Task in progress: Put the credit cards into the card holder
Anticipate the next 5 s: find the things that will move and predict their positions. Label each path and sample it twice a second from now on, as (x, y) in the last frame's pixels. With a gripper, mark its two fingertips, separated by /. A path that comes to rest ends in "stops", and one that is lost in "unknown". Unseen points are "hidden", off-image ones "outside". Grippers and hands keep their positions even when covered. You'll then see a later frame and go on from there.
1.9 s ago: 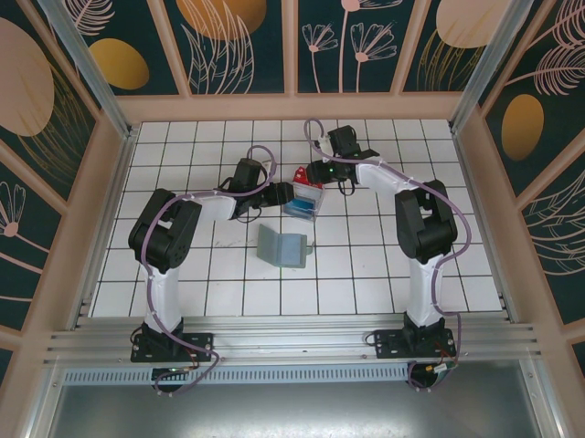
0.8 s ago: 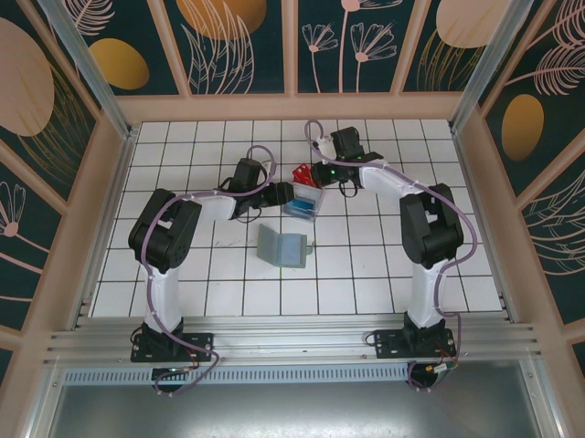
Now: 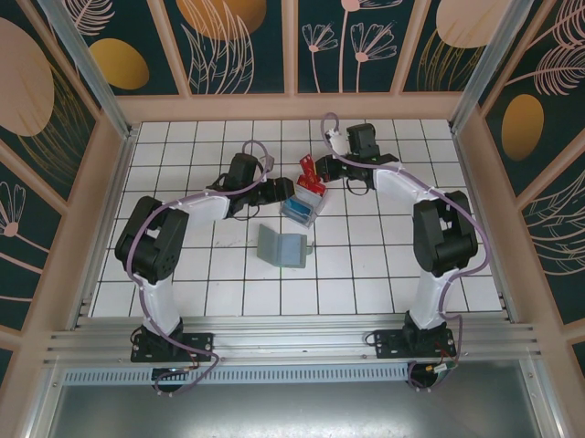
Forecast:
red credit card: (310, 169) (311, 172) (312, 175) (313, 178) (312, 183) (310, 185) (311, 184) (314, 181) (317, 178) stops
robot's left gripper: (280, 192)/(293, 189) (284, 185)/(296, 180) (283, 182)/(295, 177) (283, 183)/(294, 178) (283, 183)/(294, 178) (283, 184)/(294, 179) (282, 189)/(294, 183) stops
robot's right gripper: (315, 168)/(316, 168) (315, 166)/(316, 166) (320, 168)/(320, 168) (319, 180)/(319, 179) (315, 182)/(321, 179) (306, 184)/(317, 179) (308, 183)/(320, 178) (310, 180)/(321, 175) (315, 176)/(319, 174) (315, 174)/(319, 172) (314, 176)/(325, 171)

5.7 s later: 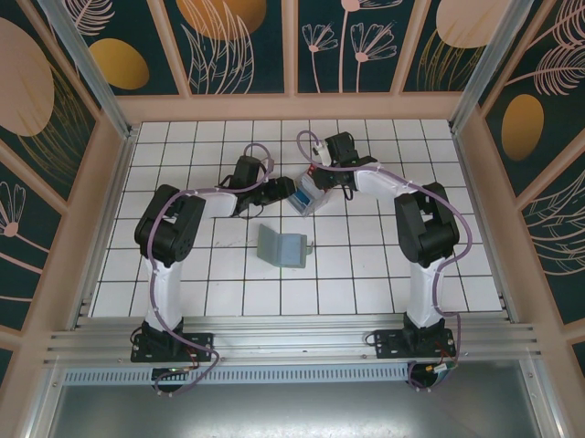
robot's left gripper: (281, 193)/(294, 188) (281, 194)/(293, 188) (281, 194)/(293, 188) (281, 194)/(293, 189) (281, 194)/(293, 189) (280, 194)/(293, 189) (275, 192)/(287, 186) (276, 184)/(289, 178) (277, 185)/(289, 180) (284, 179)/(297, 176) (285, 178)/(297, 176)
robot's right gripper: (319, 177)/(330, 173) (321, 174)/(328, 171) (319, 173)/(330, 168) (318, 176)/(330, 171) (321, 171)/(332, 166) (309, 178)/(320, 172) (300, 190)/(309, 185) (304, 190)/(309, 187) (308, 181)/(317, 177) (320, 172)/(330, 169) (320, 176)/(331, 173)

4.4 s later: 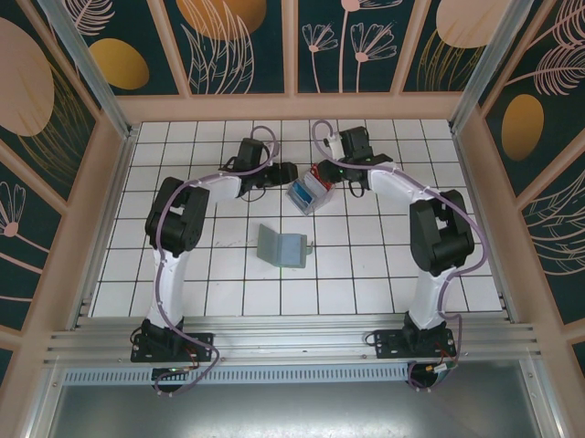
robot's left gripper: (283, 176)/(296, 173) (285, 178)/(297, 176) (287, 180)/(299, 178) (292, 183)/(304, 181) stops

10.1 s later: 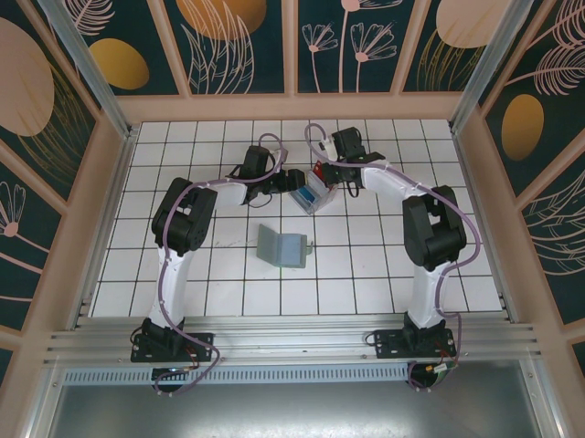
red credit card: (324, 173) (324, 172) (324, 175) (324, 175) (324, 166) (318, 181) (307, 214) (298, 229) (289, 243) (285, 249) (285, 249)
robot's left gripper: (292, 183)/(304, 180) (292, 183)/(304, 180) (292, 183)/(304, 180) (292, 183)/(304, 180) (292, 183)/(304, 181) (285, 188)/(299, 184) (260, 213)/(274, 210) (248, 252)/(257, 250) (254, 257)/(256, 257) (259, 260)/(260, 259) (259, 261)/(261, 260)
robot's right gripper: (328, 172)/(329, 172) (326, 170)/(329, 169) (327, 169)/(331, 167) (325, 171)/(326, 171) (333, 159)/(334, 159) (333, 173)/(333, 173) (304, 236)/(305, 236) (300, 244)/(301, 244) (296, 247)/(296, 247) (292, 248)/(292, 248) (289, 247)/(290, 247)

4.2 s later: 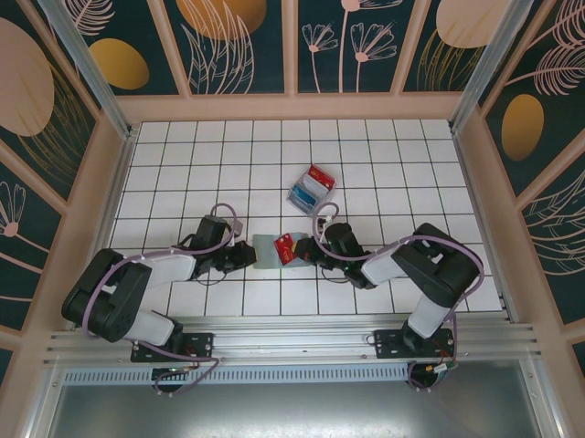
red credit card: (285, 249) (285, 249) (285, 249) (284, 248) (281, 248) (278, 248) (274, 248) (270, 249) (268, 250) stops
grey-green card holder: (281, 251) (282, 251) (282, 251) (283, 251) (283, 250) (282, 249) (282, 248) (279, 248) (279, 248) (279, 249) (269, 248)
robot's left gripper: (255, 259)/(257, 258) (259, 260)/(261, 259) (259, 261)/(261, 260) (261, 261)/(262, 261) (261, 261)/(263, 261) (261, 260)/(263, 260) (261, 260)/(262, 260) (259, 261)/(261, 260) (250, 251)/(259, 248) (245, 221)/(254, 219) (249, 258)/(251, 258)
robot's right gripper: (294, 247)/(294, 247) (291, 247)/(291, 247) (289, 246)/(290, 246) (294, 246)/(294, 246) (297, 247)/(298, 248) (293, 246)/(294, 246) (284, 247)/(284, 247) (276, 247)/(277, 247) (274, 247)/(282, 246) (295, 257)/(300, 257) (285, 243)/(289, 244)

